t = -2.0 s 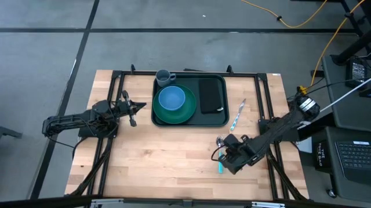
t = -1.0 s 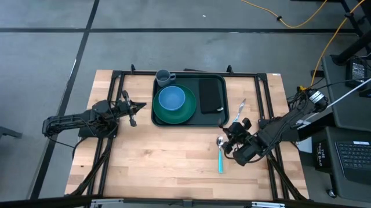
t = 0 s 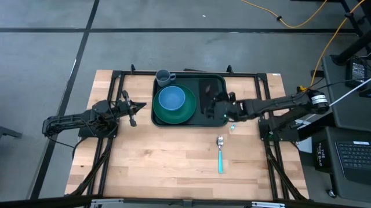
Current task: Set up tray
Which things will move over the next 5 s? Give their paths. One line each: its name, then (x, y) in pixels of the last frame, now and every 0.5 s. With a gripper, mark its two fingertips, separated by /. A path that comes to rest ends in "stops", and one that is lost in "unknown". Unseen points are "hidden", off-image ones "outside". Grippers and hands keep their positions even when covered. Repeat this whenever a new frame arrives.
fork with teal handle: (213, 103) (212, 97) (212, 92) (211, 91) (211, 94) stops
robot's right gripper: (208, 99)/(209, 99) (208, 93)/(208, 93) (210, 86)/(210, 86) (210, 86)/(210, 86) (210, 90)/(210, 90) (211, 88)/(211, 88) (208, 88)/(209, 87) (208, 90)/(209, 90) stops

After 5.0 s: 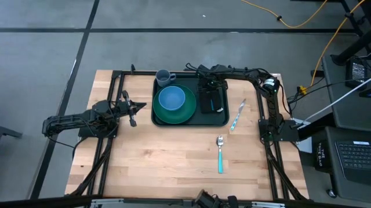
robot's right gripper: (209, 92)/(210, 92) (209, 92)/(210, 92) (209, 92)/(210, 92) (207, 90)/(209, 90) (213, 84)/(214, 83) (212, 87)/(213, 87) (215, 111)/(216, 110) (218, 131)/(219, 130) (222, 146)/(224, 145) (222, 156)/(223, 156) (220, 157)/(220, 156)

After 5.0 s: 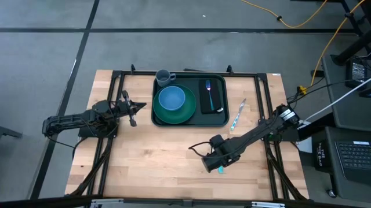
spoon with teal handle: (220, 154) (220, 154) (220, 154) (220, 154) (220, 154) (220, 154) (220, 154) (217, 154) (215, 155) (216, 155) (214, 150)
robot's right gripper: (220, 157)/(220, 156) (218, 154)/(222, 152) (218, 157)/(225, 155) (217, 157)/(224, 156) (217, 154)/(223, 153) (216, 154)/(222, 152) (215, 154)/(221, 152) (211, 155)/(217, 154) (212, 156)/(215, 155) (212, 155)/(214, 155) (212, 150)/(214, 149)

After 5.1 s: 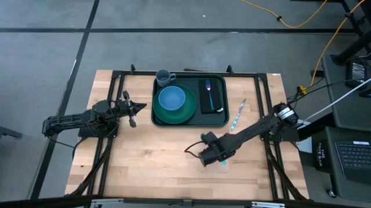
spoon with teal handle: (213, 149) (205, 143) (204, 139) (201, 137) (198, 127) (201, 103) (203, 93) (207, 89) (208, 91) (206, 92) (205, 93)
robot's right gripper: (211, 150)/(213, 148) (201, 142)/(202, 140) (199, 138)/(200, 136) (195, 135)/(196, 133) (193, 124)/(194, 123) (197, 101)/(199, 100) (201, 93)/(203, 92) (204, 88)/(206, 88) (206, 91)/(208, 91) (204, 94)/(206, 94) (204, 93)/(205, 93)

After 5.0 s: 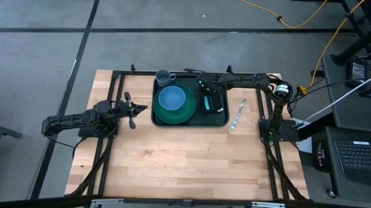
robot's right gripper: (204, 93)/(205, 93) (204, 94)/(206, 94) (204, 93)/(206, 93) (203, 94)/(207, 94) (205, 89)/(209, 89) (214, 93)/(218, 92) (229, 113)/(233, 113) (236, 119)/(240, 120) (235, 119)/(238, 120) (235, 116)/(239, 117) (235, 114)/(239, 116)

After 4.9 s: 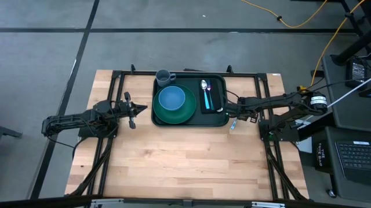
knife with teal handle: (238, 114) (238, 114) (238, 114) (238, 115) (238, 114) (232, 112) (224, 108) (222, 106) (220, 102) (214, 96) (212, 96)
robot's right gripper: (235, 114)/(239, 116) (235, 116)/(238, 118) (238, 117)/(241, 118) (239, 118)/(240, 118) (238, 117)/(239, 117) (233, 117)/(234, 117) (225, 116)/(226, 115) (221, 112)/(222, 111) (219, 106)/(220, 106) (212, 104)/(213, 104) (213, 99)/(214, 99)

